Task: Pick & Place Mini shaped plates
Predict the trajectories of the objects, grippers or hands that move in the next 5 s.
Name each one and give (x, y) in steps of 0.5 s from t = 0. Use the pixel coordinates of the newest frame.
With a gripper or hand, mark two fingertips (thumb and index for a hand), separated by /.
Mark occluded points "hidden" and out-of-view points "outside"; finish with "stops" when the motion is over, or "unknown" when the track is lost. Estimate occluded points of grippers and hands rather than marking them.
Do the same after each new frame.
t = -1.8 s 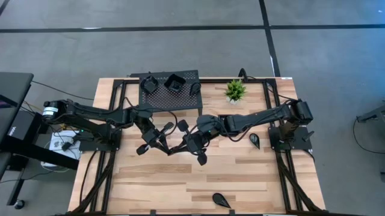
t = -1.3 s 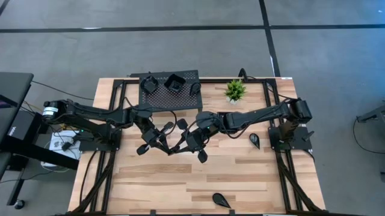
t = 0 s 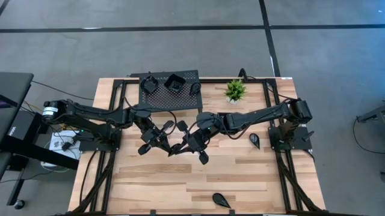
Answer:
black teardrop mini plate: (175, 149) (182, 143) (188, 136) (194, 114) (196, 96) (196, 88) stops
human hand: outside outside outside outside outside outside (217, 214)/(229, 207) (225, 215)/(230, 211) outside outside outside
robot's left gripper: (171, 152)/(171, 152) (175, 147)/(172, 151) (178, 140)/(173, 147) (170, 132)/(167, 140) (164, 129)/(161, 136) (164, 129)/(161, 137) (164, 129)/(161, 137) (164, 129)/(161, 137) (164, 129)/(161, 137) (165, 130)/(161, 137) (166, 132)/(162, 139)
robot's right gripper: (175, 151)/(174, 151) (174, 150)/(174, 150) (180, 149)/(180, 148) (195, 110)/(195, 110) (197, 94)/(197, 94) (196, 92)/(196, 92) (195, 91)/(194, 91) (193, 93)/(192, 91) (207, 116)/(206, 113) (229, 142)/(229, 140) (253, 145)/(254, 143)

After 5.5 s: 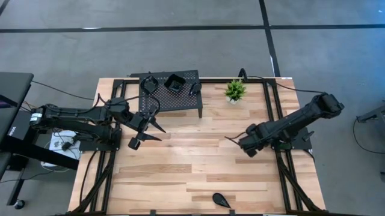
black teardrop mini plate: hidden hidden (254, 140) (254, 140) (254, 141) (245, 142) (223, 112) (203, 90) (195, 84) stops
robot's right gripper: (260, 144)/(262, 143) (256, 141)/(258, 141) (250, 141)/(252, 140) (252, 143)/(254, 142) (253, 143)/(255, 143) (243, 144)/(243, 144) (219, 122)/(219, 122) (203, 84)/(203, 84) (194, 83)/(194, 83) (191, 90)/(191, 90) (193, 89)/(195, 89)

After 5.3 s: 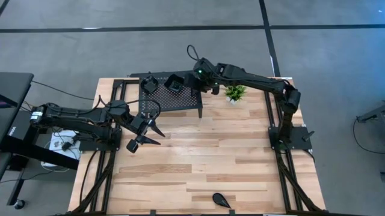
black teardrop mini plate: (221, 200) (221, 200) (221, 200) (221, 200) (221, 201) (221, 201) (221, 202) (222, 199) (209, 178) (200, 150) (195, 150)
robot's left gripper: (165, 137)/(160, 144) (165, 137)/(160, 144) (171, 142)/(167, 149) (170, 141)/(166, 148) (170, 141)/(166, 148) (170, 141)/(166, 148) (170, 141)/(166, 148) (170, 141)/(166, 148) (170, 141)/(166, 148) (170, 142)/(166, 149) (184, 147)/(182, 153)
robot's right gripper: (191, 88)/(193, 89) (201, 105)/(202, 103) (221, 180)/(222, 178) (227, 204)/(228, 202) (227, 202)/(228, 201) (225, 199)/(226, 198) (225, 199)/(227, 197) (223, 195)/(224, 193) (213, 177)/(213, 177) (201, 139)/(201, 139) (198, 147)/(199, 147)

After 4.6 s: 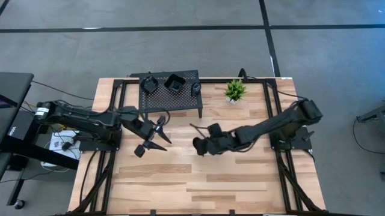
black teardrop mini plate: (199, 146) (194, 149) (191, 149) (189, 148) (186, 148) (186, 148) (186, 147) (188, 145) (194, 139) (195, 110) (195, 87)
robot's left gripper: (171, 143)/(167, 150) (185, 147)/(183, 153) (185, 149)/(183, 155) (185, 149)/(184, 155) (184, 149)/(183, 155) (186, 147)/(185, 153) (184, 151)/(183, 156) (186, 150)/(186, 150) (195, 146)/(195, 146) (198, 101)/(198, 101) (193, 87)/(193, 87)
robot's right gripper: (201, 141)/(201, 141) (197, 146)/(198, 146) (197, 148)/(198, 148) (193, 153)/(194, 153) (192, 155)/(192, 155) (219, 136)/(219, 136) (225, 135)/(225, 135) stops

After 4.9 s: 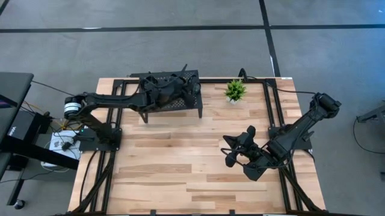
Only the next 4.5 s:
robot's left gripper: (193, 86)/(193, 86) (196, 89)/(196, 89) (197, 89)/(197, 89) (196, 89)/(197, 90) (200, 99)/(201, 99) (151, 101)/(151, 102) (138, 103)/(139, 104) (136, 103)/(137, 104) (138, 106)/(138, 106) (147, 114)/(147, 114)
robot's right gripper: (224, 136)/(224, 136) (223, 133)/(223, 133) (221, 132)/(221, 132) (221, 133)/(221, 133) (221, 132)/(221, 132) (221, 129)/(221, 129) (221, 113)/(221, 113) (237, 118)/(237, 118) (245, 117)/(245, 117) (242, 116)/(242, 116)

